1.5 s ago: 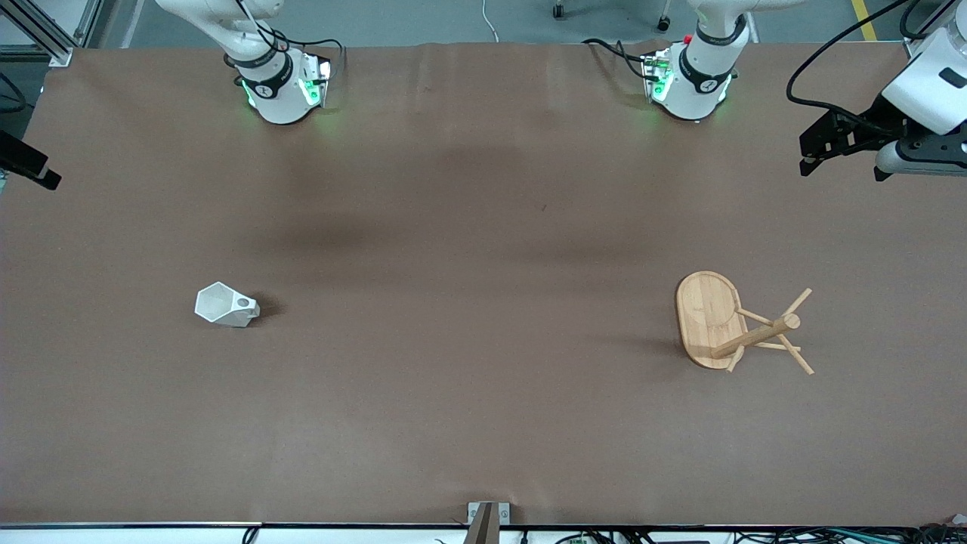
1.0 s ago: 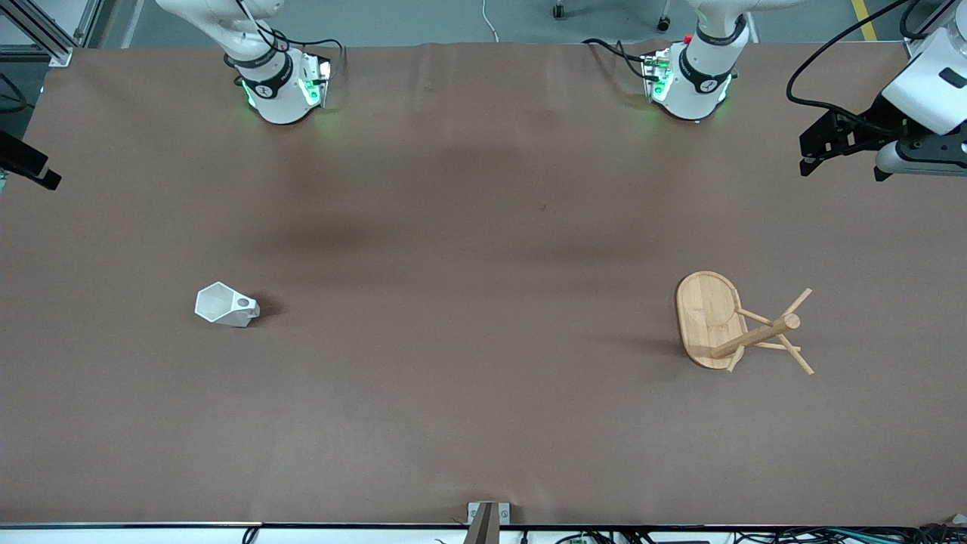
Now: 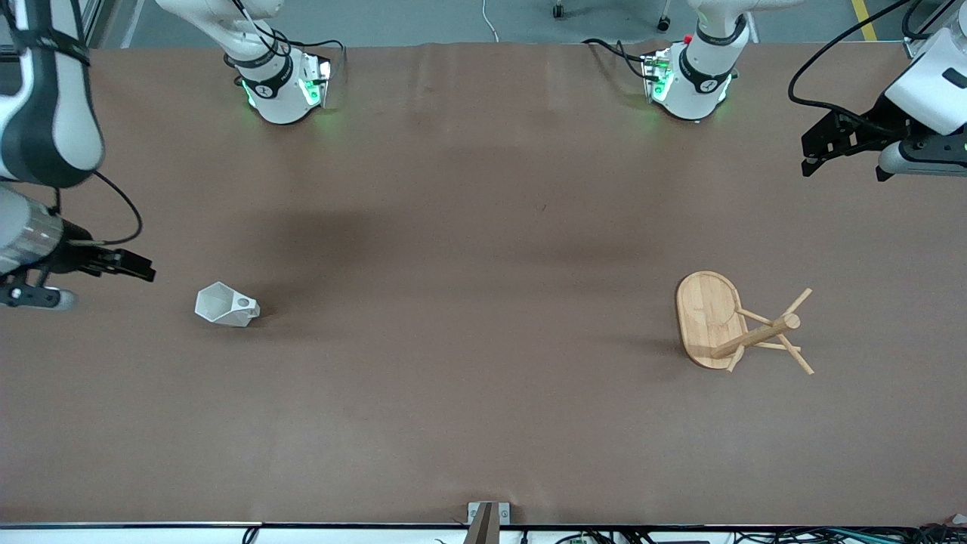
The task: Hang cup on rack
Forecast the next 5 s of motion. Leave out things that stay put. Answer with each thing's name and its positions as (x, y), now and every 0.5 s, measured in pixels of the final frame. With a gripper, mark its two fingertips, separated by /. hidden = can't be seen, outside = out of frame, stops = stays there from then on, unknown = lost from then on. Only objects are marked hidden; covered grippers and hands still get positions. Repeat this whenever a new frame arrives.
white faceted cup: (227, 305) (227, 305) (227, 305) (230, 304) (237, 303) (243, 301) (347, 280) (422, 241) (454, 221) (464, 211) (475, 201)
robot's left gripper: (806, 172)/(874, 176) (806, 172)/(875, 176) (806, 172)/(875, 176) (806, 172)/(874, 177) (803, 174)/(871, 178) (768, 183)/(834, 192) (697, 172)/(757, 192) (585, 135)/(636, 172) (509, 130)/(552, 173) (476, 157)/(509, 206) (477, 168)/(497, 219)
robot's right gripper: (100, 270)/(148, 275) (158, 296)/(200, 297) (185, 307)/(213, 306) (195, 311)/(212, 309) (202, 311)/(205, 311) (215, 309)/(218, 309) (341, 291)/(343, 290) (413, 251)/(414, 250) (445, 231)/(445, 230) (457, 223)/(457, 222) (470, 210)/(471, 209)

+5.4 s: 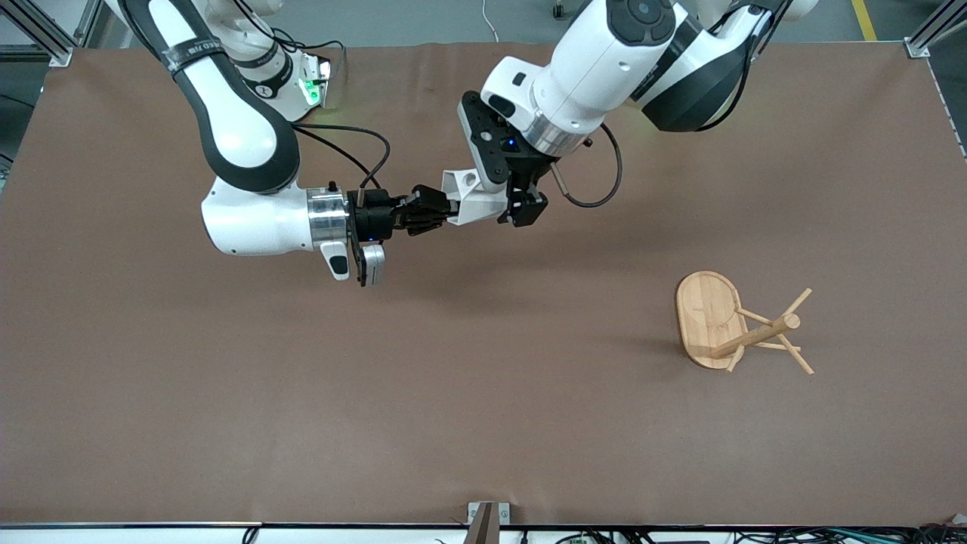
white faceted cup: (481, 196) (481, 193) (482, 191) (499, 202) (547, 228) (594, 255) (629, 278) (653, 295) (672, 296) (691, 297) (701, 300)
robot's left gripper: (485, 168)/(502, 219) (487, 168)/(503, 214) (487, 170)/(502, 209) (488, 171)/(507, 209) (514, 189)/(539, 224) (567, 223)/(604, 244) (626, 254)/(665, 267) (642, 272)/(678, 284) (660, 285)/(693, 298) (676, 276)/(710, 288) (688, 277)/(722, 288)
robot's right gripper: (472, 208)/(473, 206) (473, 206)/(474, 205) (474, 204)/(474, 202) (457, 216)/(465, 202) (342, 273)/(363, 256) (184, 299)/(220, 291) (45, 287)/(97, 285) (4, 205)/(62, 212) outside/(25, 190) outside/(32, 187) outside/(41, 185)

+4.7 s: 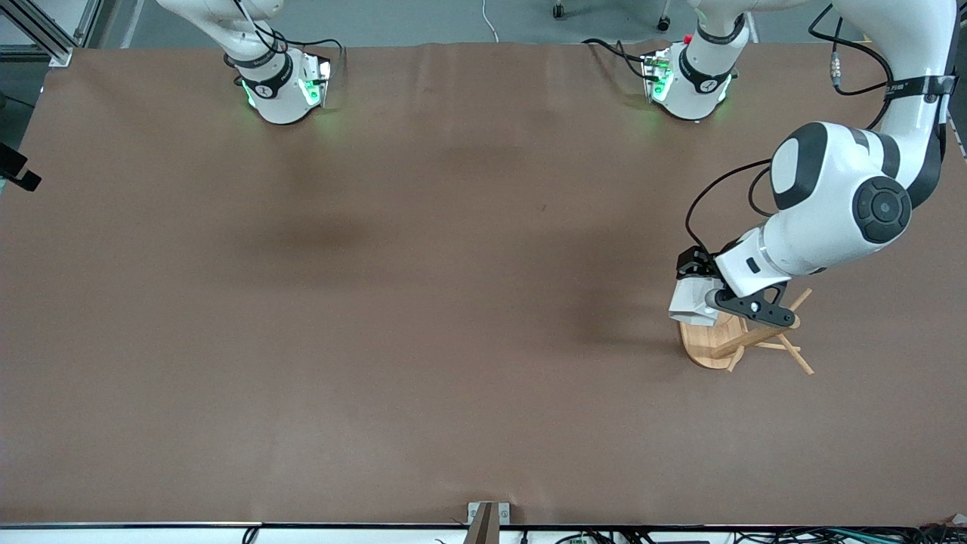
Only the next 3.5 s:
white faceted cup: (697, 298) (703, 301) (710, 304) (717, 307) (721, 311) (728, 316) (735, 324) (740, 333)
robot's left gripper: (681, 275)/(716, 286) (689, 278)/(723, 288) (696, 282)/(731, 294) (702, 284)/(737, 295) (703, 289)/(737, 299) (713, 293)/(747, 302) (711, 291)/(755, 303) (735, 260)/(784, 273)

